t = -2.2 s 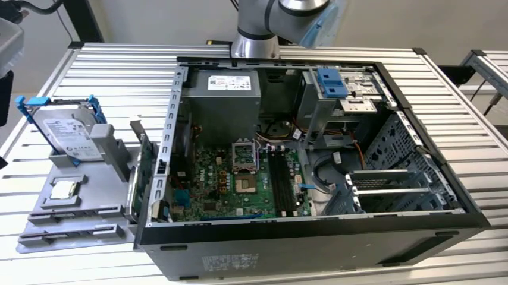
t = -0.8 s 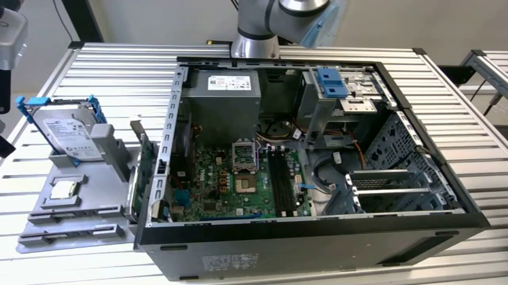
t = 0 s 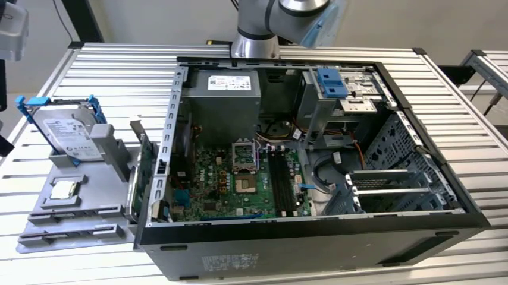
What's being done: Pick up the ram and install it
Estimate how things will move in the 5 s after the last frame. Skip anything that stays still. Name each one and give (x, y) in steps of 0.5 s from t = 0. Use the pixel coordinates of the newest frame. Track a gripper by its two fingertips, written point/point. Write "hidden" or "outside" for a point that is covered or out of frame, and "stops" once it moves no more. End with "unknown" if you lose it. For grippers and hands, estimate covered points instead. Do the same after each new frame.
gripper: (1, 156)/(1, 156) (0, 156)/(0, 156) outside outside outside outside (4, 120)/outside (4, 119)/outside (4, 119)/outside (6, 121)/outside (11, 125)/outside

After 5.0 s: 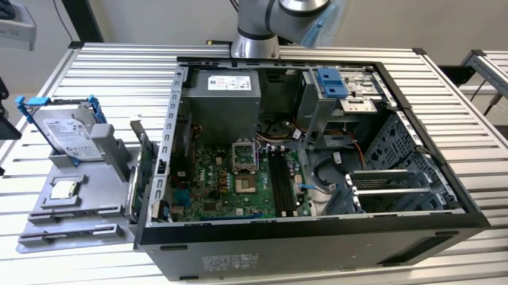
gripper: (11, 125)/outside (16, 129)/outside (21, 132)/outside (23, 135)/outside (23, 136)/(1, 202) (24, 137)/(2, 202) (26, 139)/(4, 203) (27, 140)/(6, 205) (29, 142)/(8, 206) stops

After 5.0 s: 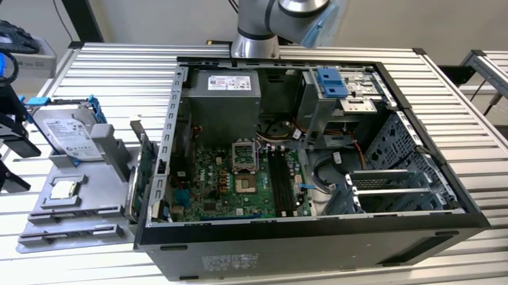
gripper: (30, 143)/(10, 207) (31, 144)/(11, 208) (33, 146)/(14, 209) (34, 148)/(15, 210) (34, 148)/(16, 211) (35, 149)/(17, 212) (36, 150)/(19, 212) (37, 151)/(20, 213) stops

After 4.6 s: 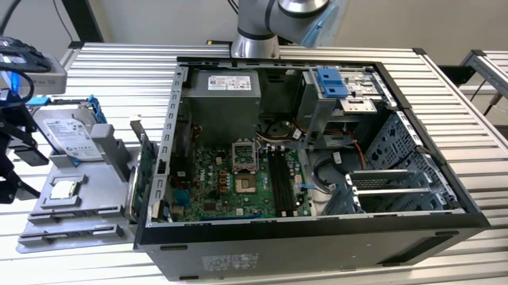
gripper: (39, 153)/(21, 214) (39, 153)/(22, 215) (40, 154)/(23, 215) (41, 154)/(24, 216) (41, 155)/(24, 216) (42, 156)/(26, 217) (44, 158)/(28, 218) (45, 159)/(29, 219) stops

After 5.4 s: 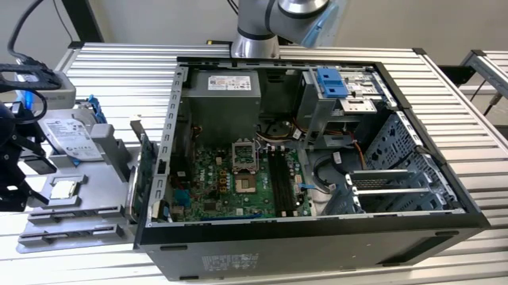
gripper: (47, 161)/(32, 221) (47, 161)/(32, 221) (48, 163)/(33, 223) (48, 172)/(32, 233) (52, 176)/(34, 238) (55, 179)/(38, 240) (55, 182)/(39, 242) stops

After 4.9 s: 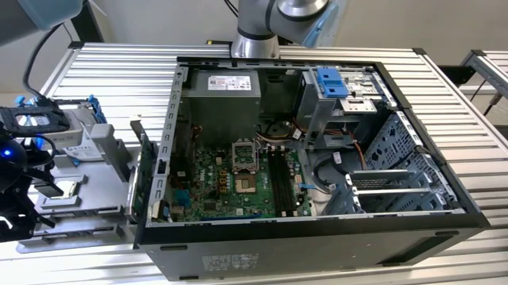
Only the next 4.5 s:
gripper: (56, 185)/(39, 244) (56, 185)/(40, 245) (56, 185)/(40, 245) (56, 185)/(40, 245) (56, 186)/(40, 246) (59, 189)/(43, 248) (62, 193)/(47, 251) (64, 195)/(50, 253) stops

